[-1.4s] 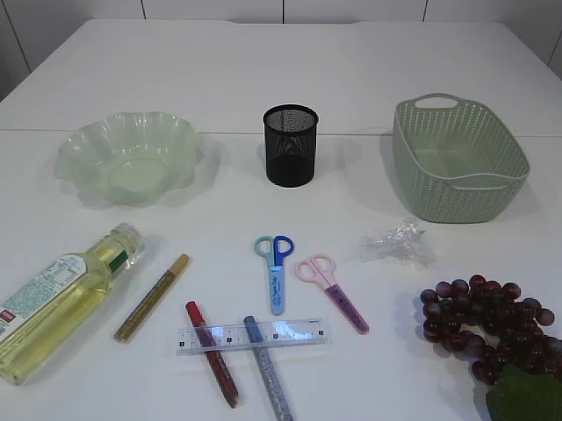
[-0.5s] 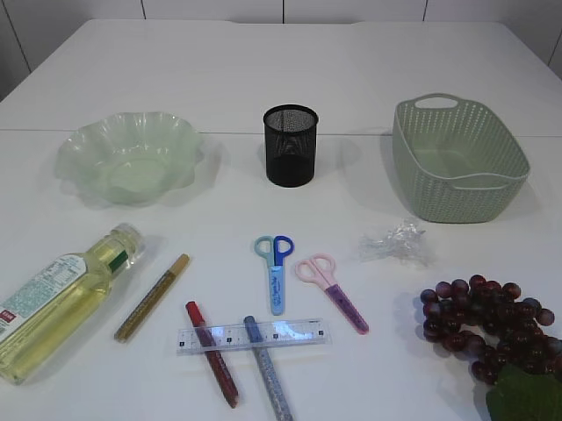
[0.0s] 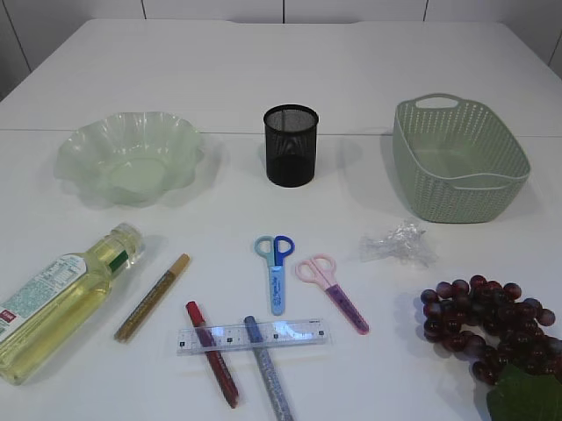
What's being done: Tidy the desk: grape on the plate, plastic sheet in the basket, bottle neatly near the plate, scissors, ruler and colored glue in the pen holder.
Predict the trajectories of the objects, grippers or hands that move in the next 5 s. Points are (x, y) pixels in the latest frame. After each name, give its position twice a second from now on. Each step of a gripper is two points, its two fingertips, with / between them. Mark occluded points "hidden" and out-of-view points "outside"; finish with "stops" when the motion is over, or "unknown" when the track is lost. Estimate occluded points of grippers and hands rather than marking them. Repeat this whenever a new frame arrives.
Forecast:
dark red grape bunch with leaf: (498, 342) (498, 342) (498, 342) (498, 342) (498, 342) (497, 343) (494, 348) (493, 352) (500, 322) (489, 270) (431, 217)
robot's left gripper: outside outside outside outside outside outside outside outside outside outside (27, 187)/(68, 194)
robot's right gripper: outside outside outside (557, 287)/outside (513, 308)/outside (501, 331)/(551, 324) (486, 343)/(527, 335) (497, 339)/(513, 336) (510, 308)/(526, 305) (509, 235)/(524, 233) (422, 174)/(436, 174)

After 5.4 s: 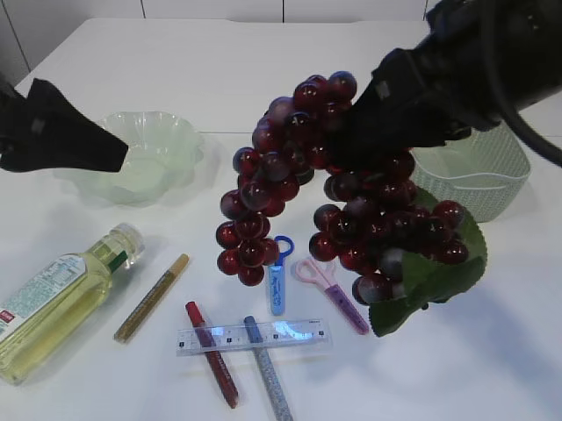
dark red grape bunch with leaf: (353, 198) (345, 214) (342, 213) (329, 207) (316, 201) (303, 195) (265, 175) (251, 139) (217, 102) (168, 67) (139, 62)
robot's left gripper: (85, 147)/(118, 155) (144, 102)/(167, 118) (224, 136)/(245, 173) (245, 142)/(268, 173) (252, 147)/(272, 175) (254, 156)/(262, 169) (253, 133)/(260, 144) (248, 93)/(256, 101) (235, 63)/(245, 70) outside (65, 18)/(79, 17)
robot's right gripper: (331, 153)/(345, 150) (317, 169)/(331, 164) (314, 166)/(328, 160) (294, 156)/(308, 150) (283, 151)/(297, 146) (283, 150)/(296, 145) (277, 150)/(307, 138) (290, 179)/(323, 157) (352, 202)/(386, 175) (408, 215)/(449, 190) (430, 224)/(471, 196)

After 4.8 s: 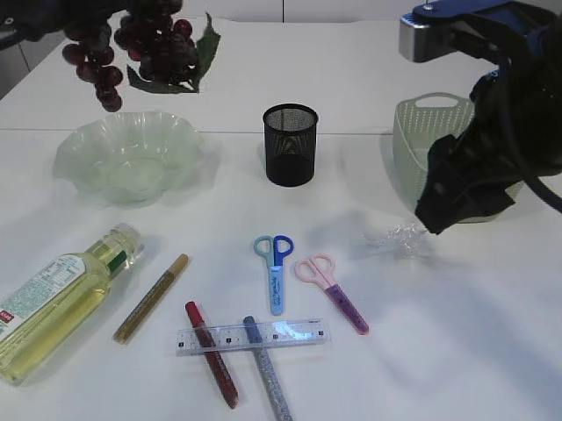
dark red grape bunch with leaf: (142, 48) (136, 77) (130, 106) (125, 139) (123, 160) stops
robot's left gripper: outside (58, 50)/(71, 49) (102, 80)/(113, 80) (100, 96)/(132, 95) (123, 70)/(151, 67) (142, 90)/(168, 90) (75, 120)/(108, 126) (27, 176)/(63, 183) outside/(24, 221) stops
robot's right gripper: (428, 223)/(468, 195) (432, 224)/(472, 196) (434, 228)/(475, 199) (434, 228)/(476, 201) (435, 230)/(477, 202) (435, 230)/(477, 202) (435, 229)/(477, 202) (443, 238)/(476, 203) (401, 260)/(414, 221) (392, 269)/(396, 229) (390, 260)/(394, 213)

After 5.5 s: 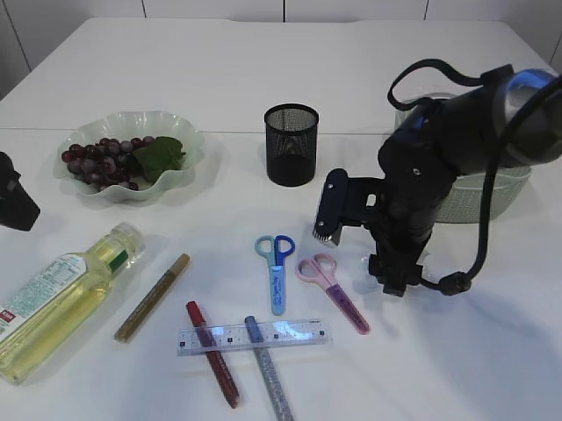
crumpled clear plastic sheet: (400, 267) (404, 267) (409, 262) (403, 242) (386, 239) (368, 250) (369, 250) (370, 251) (373, 258) stops
robot's left gripper: outside/(27, 219) outside/(30, 213) outside/(30, 212) outside/(30, 212) outside/(30, 212) outside/(30, 212) outside/(31, 211) outside/(32, 207) outside/(34, 207) (1, 207)/(39, 213) (2, 205)/(39, 211)
robot's right gripper: (389, 279)/(392, 235) (390, 266)/(391, 250) (391, 259)/(391, 257) (390, 245)/(390, 244) (391, 210)/(391, 209) (374, 224)/(384, 193) (364, 260)/(380, 219) (356, 266)/(373, 227) (362, 268)/(375, 238) (368, 254)/(370, 250) (369, 246)/(369, 245)

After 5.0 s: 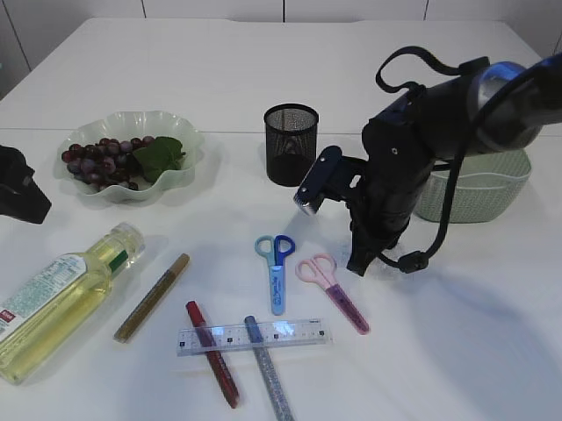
crumpled clear plastic sheet: (373, 259) (391, 200) (450, 143) hidden (436, 165) stops
robot's left gripper: (2, 205)/(39, 211) (3, 202)/(41, 208) (5, 202)/(43, 208) (9, 203)/(47, 207) (11, 201)/(48, 205) (6, 214)/(44, 218) outside/(19, 256) outside/(39, 292) (11, 289)/(55, 312) (15, 296)/(55, 321) (27, 307)/(65, 330)
robot's right gripper: (369, 246)/(369, 245) (375, 200)/(376, 199) (443, 111)/(444, 110) (450, 126)/(482, 110) (450, 143)/(491, 132) (490, 159)/(538, 151) (559, 214)/outside outside stops

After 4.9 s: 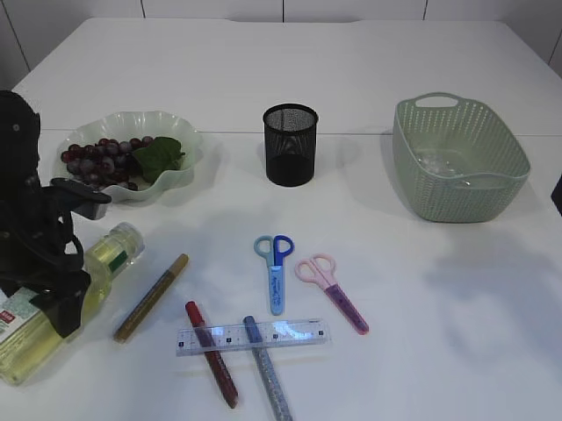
bottle of yellow liquid: (60, 304) (60, 304) (63, 304) (79, 289) (64, 251) (42, 194) (37, 149) (87, 143) (136, 137) (173, 162) (182, 175)
robot's left gripper: (26, 303)/(65, 327) (35, 311)/(64, 328) (40, 313)/(68, 328) (60, 301)/(91, 312) (49, 260)/(81, 273) (10, 225)/(48, 237) (24, 153)/(65, 158) (115, 142)/(147, 146) (140, 151)/(170, 157) (173, 166)/(201, 175) (182, 182)/(208, 194)

